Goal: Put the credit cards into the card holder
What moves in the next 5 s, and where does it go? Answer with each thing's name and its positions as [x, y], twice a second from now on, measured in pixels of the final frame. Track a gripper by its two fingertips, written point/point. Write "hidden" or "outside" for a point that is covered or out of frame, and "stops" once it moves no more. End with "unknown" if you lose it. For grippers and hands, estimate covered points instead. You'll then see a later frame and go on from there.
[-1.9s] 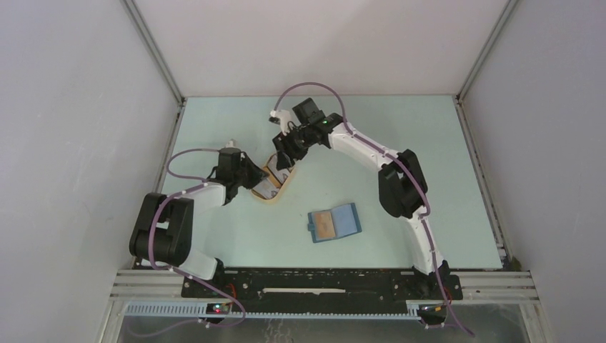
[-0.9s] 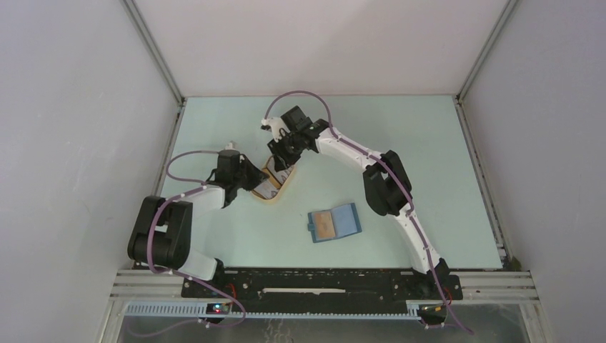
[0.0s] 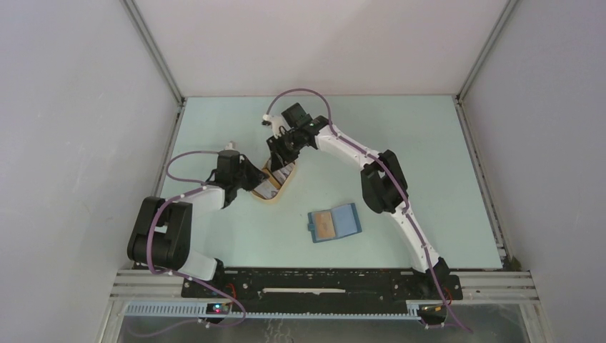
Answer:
robot's left gripper: [267, 176]/[267, 176] [266, 177]/[266, 177] [266, 177]/[266, 177] [265, 178]/[265, 178] [264, 181]/[266, 180] [267, 179]/[267, 179] [268, 179]/[268, 179] [267, 178]/[267, 178] [266, 179]/[266, 179] [262, 182]/[265, 180] [255, 181]/[261, 175]
robot's right gripper: [272, 171]/[276, 168] [279, 165]/[279, 165] [279, 166]/[283, 163] [282, 163]/[283, 162] [280, 164]/[281, 163] [280, 165]/[281, 163] [278, 166]/[281, 164] [282, 163]/[282, 163] [282, 161]/[282, 161] [282, 157]/[282, 157] [282, 155]/[282, 155]

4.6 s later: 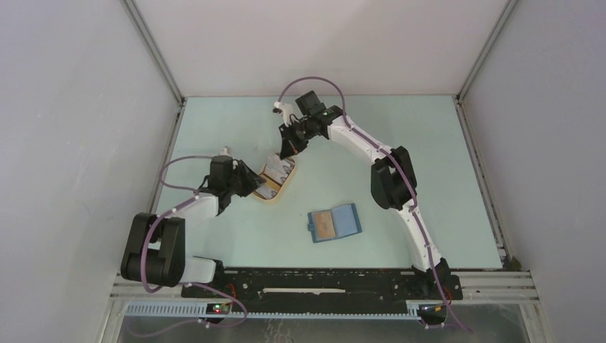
white credit card: [276, 165] [276, 162] [274, 162] [273, 161] [274, 162] [278, 161] [291, 174] [293, 178] [319, 190] [337, 214] [338, 213]
robot's left gripper: [260, 184]/[264, 180] [253, 179]/[262, 172] [260, 169]/[268, 161] [265, 161]/[268, 156] [270, 156]/[270, 156] [274, 155]/[274, 155] [289, 165]/[289, 165] [291, 166]/[291, 166] [281, 170]/[286, 171] [273, 178]/[283, 176] [316, 205]/[317, 205]
robot's right gripper: [282, 157]/[282, 157] [282, 153]/[282, 153] [281, 157]/[281, 157] [279, 156]/[279, 156] [283, 158]/[285, 159] [296, 157]/[299, 158] [295, 160]/[297, 161] [293, 165]/[293, 165] [322, 179]/[322, 179] [343, 213]/[343, 213] [343, 201]/[343, 201]

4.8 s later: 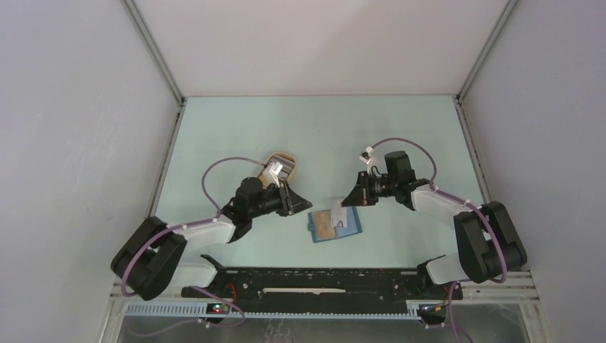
white credit card: [338, 213] [338, 214] [338, 215] [338, 220] [337, 228] stops
robot's left gripper: [309, 204]/[311, 204] [319, 212]/[319, 212] [316, 216]/[316, 216] [316, 214]/[316, 214] [312, 210]/[315, 210] [310, 223]/[314, 223] [316, 223]/[316, 223] stops
robot's right gripper: [342, 203]/[342, 203] [343, 202]/[343, 202] [342, 206]/[342, 206] [343, 216]/[343, 216] [341, 219]/[341, 219] [341, 219]/[341, 219] [338, 220]/[338, 220] [342, 217]/[342, 217] [339, 217]/[339, 217] [334, 217]/[337, 218] [333, 214]/[341, 212]

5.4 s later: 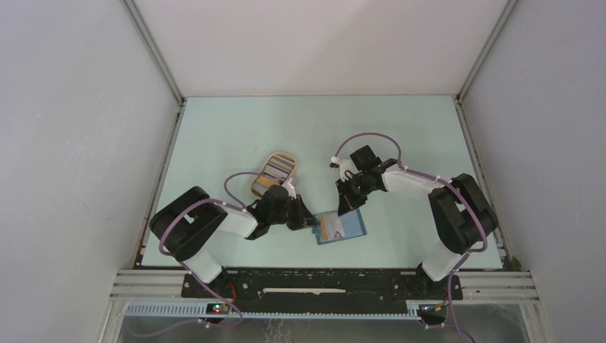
robot's left gripper: [320, 223]/[320, 223] [319, 223]/[319, 223] [319, 223]/[319, 223] [316, 223]/[319, 222] [305, 217]/[311, 216] [284, 206]/[295, 207] [265, 191]/[284, 193] [253, 188]/[277, 189] [251, 183]/[277, 183] stops
robot's right gripper: [339, 214]/[339, 214] [341, 220]/[341, 220] [336, 224]/[336, 224] [332, 222]/[332, 222] [335, 214]/[335, 214] [346, 201]/[347, 199] [362, 187]/[364, 180] [365, 177]/[369, 167] [361, 186]/[364, 175] stops

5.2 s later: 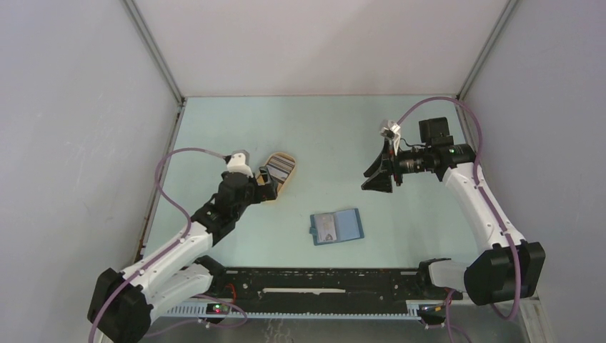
robot's left gripper: [251, 185]/[275, 182] [251, 183]/[275, 180] [252, 183]/[275, 180] [252, 184]/[276, 181] [253, 184]/[277, 181] [251, 176]/[276, 176] [251, 176]/[277, 177] [253, 172]/[276, 171] [261, 174]/[275, 172] [261, 179]/[272, 173] [264, 169]/[273, 162]

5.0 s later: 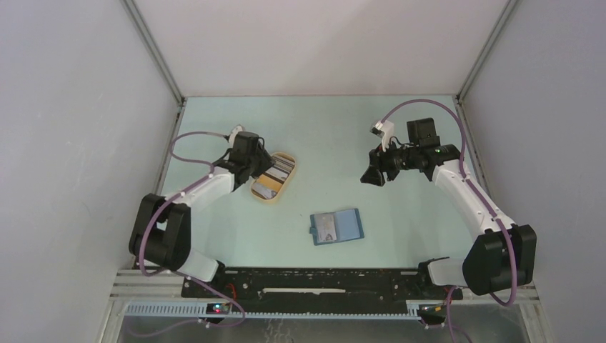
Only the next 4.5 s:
robot's left gripper: [265, 167]/[273, 161] [267, 173]/[276, 166] [269, 173]/[276, 168] [271, 169]/[274, 167] [269, 173]/[275, 168] [271, 173]/[274, 170] [270, 172]/[274, 169] [281, 158]/[289, 154] [286, 150]/[293, 146] [287, 152]/[292, 149]

